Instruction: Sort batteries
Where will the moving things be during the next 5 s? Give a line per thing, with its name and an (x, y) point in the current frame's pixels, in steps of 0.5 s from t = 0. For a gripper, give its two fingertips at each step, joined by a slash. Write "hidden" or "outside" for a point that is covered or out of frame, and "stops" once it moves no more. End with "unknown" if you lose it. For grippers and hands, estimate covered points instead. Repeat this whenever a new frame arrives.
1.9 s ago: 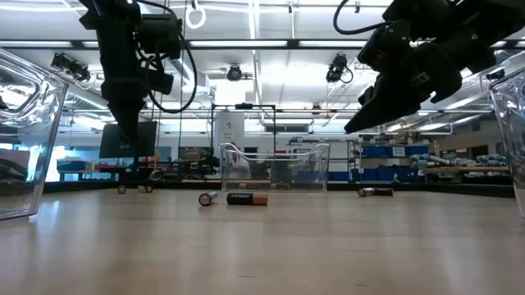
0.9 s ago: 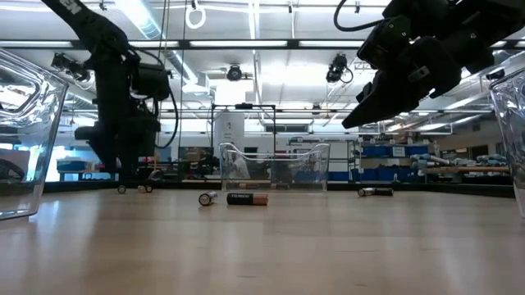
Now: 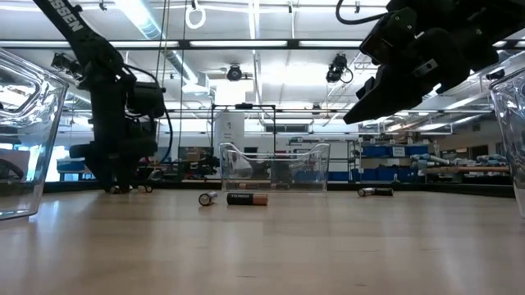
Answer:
silver and black battery: (118, 189) (120, 189) (122, 175) (128, 123) (108, 54) (23, 27) hidden hidden hidden hidden hidden
robot's left gripper: (108, 190)/(123, 191) (112, 192)/(119, 194) (112, 180)/(113, 181) (139, 110)/(140, 109) (113, 63)/(110, 61) outside outside outside outside outside (87, 35)/(86, 35)
robot's right gripper: (346, 120)/(346, 120) (346, 121)/(345, 121) (346, 120)/(346, 121) (344, 118)/(344, 118) (338, 116)/(338, 116) (337, 117)/(336, 117) (331, 115)/(331, 115) (326, 109)/(326, 110) (326, 109)/(326, 109) (327, 108)/(326, 109) (321, 89)/(320, 90)

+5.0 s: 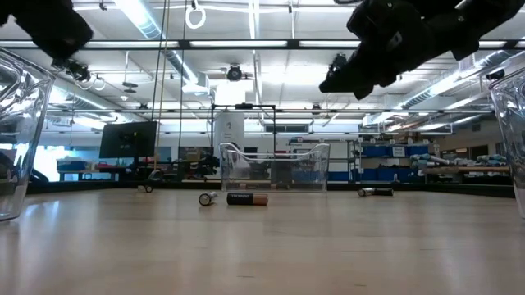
black and copper battery: (247, 199) (247, 199) (247, 199) (247, 199) (247, 199) (247, 199) (253, 199) (258, 129) (267, 131) (275, 166) (279, 183)
robot's left gripper: (87, 35)/(86, 35) (133, 38)/(132, 37) (144, 47)/(144, 46) (145, 47)/(144, 47) (146, 48)/(145, 47) (147, 47)/(147, 46) (150, 46)/(149, 46) (156, 52)/(156, 52) (160, 50)/(160, 49) stops
robot's right gripper: (321, 89)/(320, 90) (277, 128)/(277, 130) (245, 166)/(250, 167) (255, 178)/(261, 178) (262, 192)/(266, 191) (251, 217)/(255, 215) (256, 202)/(257, 201) (259, 110)/(261, 111) (259, 143)/(261, 143) (269, 176)/(271, 177) (273, 184)/(276, 184)

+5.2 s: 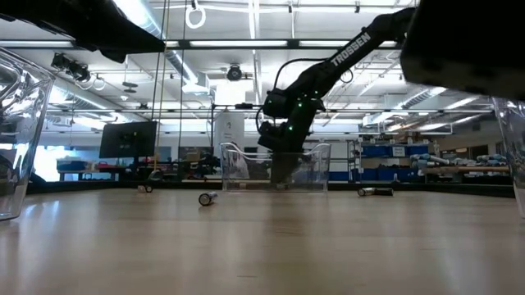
robot's right gripper: (273, 181)/(277, 181) (296, 126)/(301, 127) (355, 131)/(359, 133) (445, 151)/(444, 150) outside outside outside outside outside outside outside

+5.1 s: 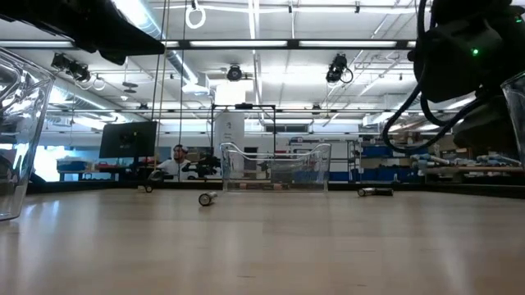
robot's right gripper: outside outside outside/(515, 158) outside outside outside outside outside outside outside/(523, 195) outside/(519, 204)

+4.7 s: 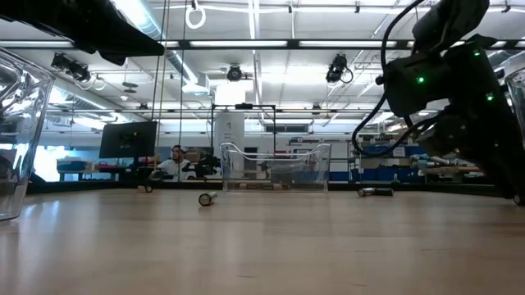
black and red battery: (523, 199) (522, 199) (507, 182) (455, 91) hidden hidden hidden hidden hidden hidden hidden
robot's left gripper: (161, 50)/(161, 50) (161, 50)/(161, 50) (161, 50)/(161, 50) (165, 52)/(165, 52) (178, 57)/(178, 56) (179, 55)/(179, 54) (179, 55)/(179, 54) (181, 57)/(180, 56) (190, 81)/(190, 80) (200, 77)/(200, 77) (200, 77)/(199, 77)
robot's right gripper: outside/(515, 198) outside/(523, 205) (497, 186)/(491, 185) (441, 89)/(437, 92) outside outside outside outside (414, 122)/(411, 123) (379, 165)/(383, 164) (372, 175)/(368, 171)

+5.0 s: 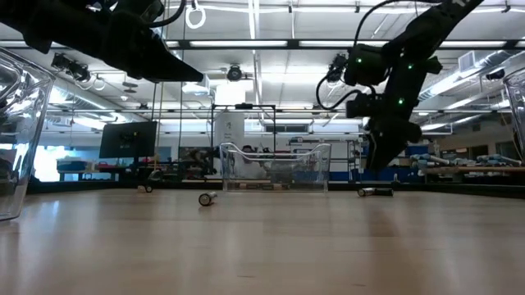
silver and black battery: (367, 192) (366, 192) (365, 192) (361, 186) (345, 161) hidden hidden hidden hidden hidden hidden
robot's left gripper: (200, 77)/(199, 77) (199, 79)/(199, 79) (198, 81)/(198, 81) (198, 81)/(198, 80) (207, 41)/(207, 41) (210, 2)/outside outside outside outside outside outside
robot's right gripper: (372, 175)/(368, 171) (369, 199)/(362, 193) (376, 197)/(373, 194) (377, 198)/(376, 197) (332, 144)/(332, 144) outside/(267, 3) (251, 0)/(252, 5) stops

